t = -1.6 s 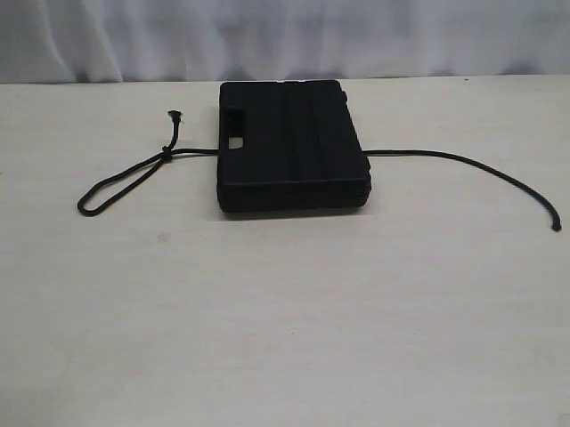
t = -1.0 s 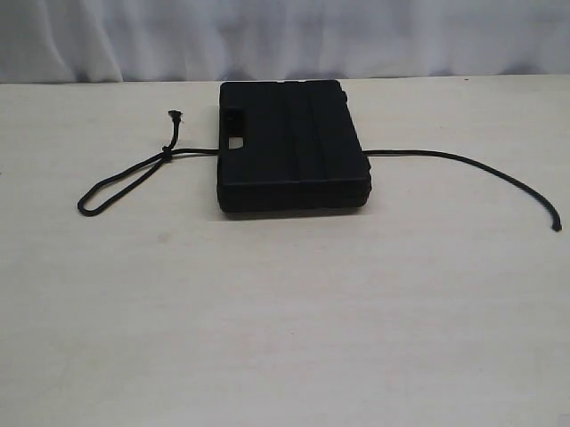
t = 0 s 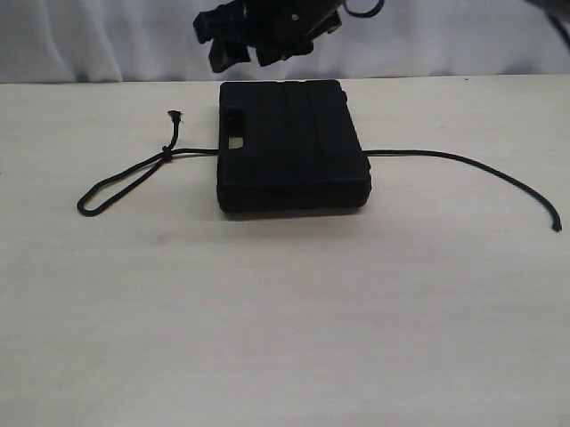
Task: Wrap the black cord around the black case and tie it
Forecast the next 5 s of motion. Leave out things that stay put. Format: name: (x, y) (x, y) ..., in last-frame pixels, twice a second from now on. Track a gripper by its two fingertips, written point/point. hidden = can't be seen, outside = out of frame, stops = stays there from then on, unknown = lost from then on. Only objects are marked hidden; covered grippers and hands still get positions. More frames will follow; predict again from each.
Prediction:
robot's left gripper: outside outside outside outside outside outside (85, 80)/(115, 69) (198, 129)/(219, 117) (207, 126)/(226, 113) (213, 135)/(235, 125) (227, 144)/(246, 133)
robot's right gripper: (212, 69)/(257, 64) (179, 143)/(219, 135) (205, 128)/(244, 118) (301, 113)/(304, 113) (321, 157)/(323, 156) (294, 75)/(324, 69) outside outside stops

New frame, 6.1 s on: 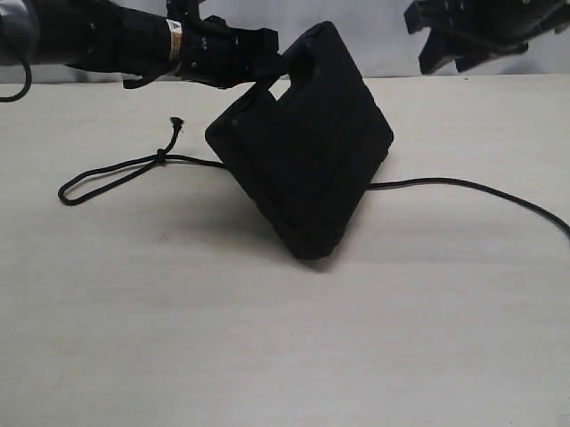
black plastic case: (304, 145) (316, 149) (336, 157) (342, 160) (348, 164) stops
robot's left gripper: (273, 73)/(287, 69) (311, 64)/(326, 62) (346, 76)/(361, 77) (351, 80)/(371, 82) (355, 84)/(375, 85) (359, 88)/(378, 90) (360, 89)/(379, 91) (341, 71)/(365, 75) (260, 56)/(280, 58) (268, 141)/(268, 141) (291, 160)/(291, 160)
robot's right gripper: (419, 72)/(455, 72) (384, 81)/(414, 87) (377, 46)/(406, 47) (391, 40)/(422, 41) (416, 52)/(419, 53) (418, 23)/(421, 24) (377, 53)/(389, 52) stops

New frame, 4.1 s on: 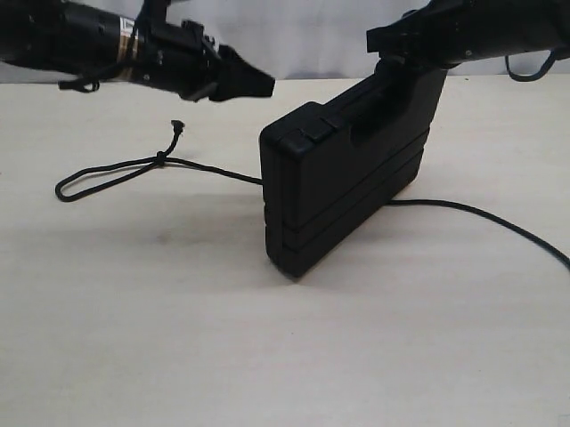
black plastic case: (346, 164) (349, 164) (352, 164) (353, 166) (354, 167) (354, 167) (355, 167) (357, 167) (356, 169) (347, 172) (337, 176)
black cord with loop: (282, 189) (282, 189) (282, 189) (282, 189) (282, 189) (282, 189) (282, 189) (282, 189) (281, 189) (278, 190) (271, 190)
robot's left gripper: (259, 90)/(272, 92) (276, 149)/(276, 149) (292, 161)/(292, 161) (294, 162)/(294, 162) (293, 162)/(293, 162) (293, 162)/(293, 162) (295, 163)/(295, 163) (296, 168)/(296, 168) (296, 188)/(296, 188) (327, 166)/(327, 166) (360, 117)/(360, 117)
robot's right gripper: (377, 55)/(389, 54) (377, 55)/(389, 54) (377, 52)/(389, 52) (373, 47)/(392, 48) outside (447, 107)/(452, 107) (440, 126)/(444, 126) (428, 125)/(431, 126) (396, 115)/(399, 115) (374, 136)/(377, 136) (379, 117)/(383, 117)

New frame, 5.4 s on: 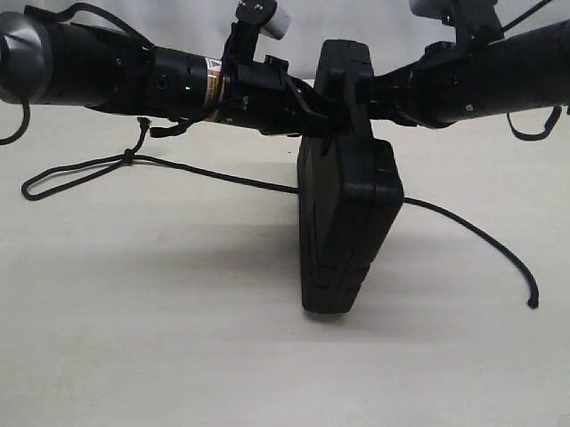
robot's left gripper: (347, 118)/(347, 118) (336, 126)/(336, 126) (339, 134)/(339, 134) (338, 137)/(338, 137) (314, 124)/(330, 138) (224, 74)/(238, 82) (148, 84)/(173, 86) (37, 48)/(68, 45) outside (60, 162)/(80, 169) (40, 164)/(61, 174)
robot's right gripper: (361, 110)/(364, 110) (351, 108)/(354, 108) (337, 106)/(366, 106) (326, 116)/(357, 113) (330, 112)/(356, 110) (346, 93)/(350, 92) (358, 50)/(361, 50) (365, 22)/(383, 20) (395, 20)/(419, 20) (394, 32)/(418, 32) (394, 32)/(418, 32)

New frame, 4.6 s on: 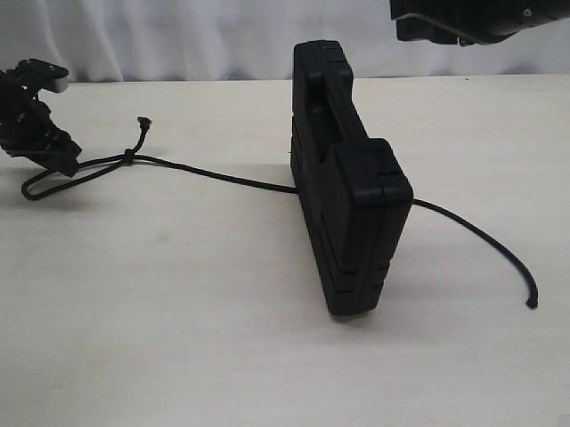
black cord with loop: (253, 189) (253, 189) (258, 188) (263, 186) (264, 186) (263, 186) (263, 186) (265, 183) (276, 164) (321, 176) (339, 180)
robot's left gripper: (60, 164)/(80, 172) (38, 167)/(59, 177) (48, 192)/(48, 192) (96, 177)/(96, 177) (94, 145)/(98, 147) (66, 197)/(89, 215) (81, 193)/(103, 210) (92, 212)/(93, 213) (127, 108)/(128, 109) (213, 168)/(214, 168) (301, 125)/(302, 126)
robot's right gripper: (394, 32)/(418, 32) (394, 32)/(418, 32) (394, 32)/(418, 32) (394, 32)/(418, 32) (394, 37)/(417, 36) (394, 37)/(417, 37) (394, 37)/(417, 36) (394, 37)/(417, 36) (394, 37)/(417, 36) (393, 39)/(416, 37) (388, 42)/(411, 41)

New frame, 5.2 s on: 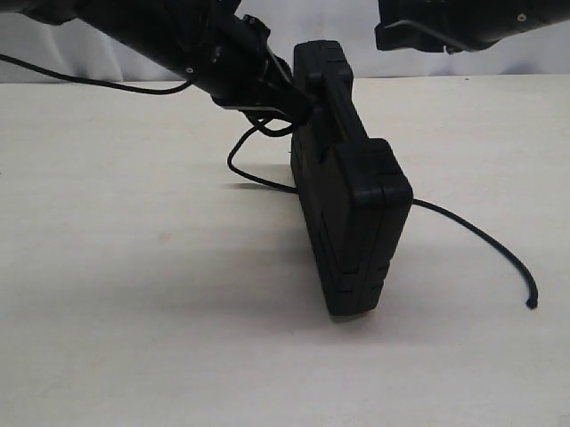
black cord with loop: (338, 173) (338, 178) (337, 183) (304, 213) (280, 234) (280, 234) (277, 234) (270, 234) (287, 223) (310, 200) (333, 176)
robot's left gripper: (310, 119)/(311, 120) (330, 134)/(331, 135) (317, 148)/(318, 149) (240, 172)/(259, 197) (77, 162)/(113, 174) (123, 183)/(124, 214) (167, 228)/(141, 253) (158, 230)/(130, 250) (160, 235)/(155, 245) (179, 190)/(180, 200) (220, 147)/(224, 156)
robot's right gripper: (373, 42)/(395, 41) (360, 57)/(381, 56) (345, 76)/(364, 73) (345, 76)/(364, 73) (344, 76)/(364, 72) (343, 76)/(363, 73) (343, 75)/(363, 72) (343, 75)/(363, 72) (343, 75)/(363, 72) (343, 75)/(363, 72) (392, 21)/(415, 18)

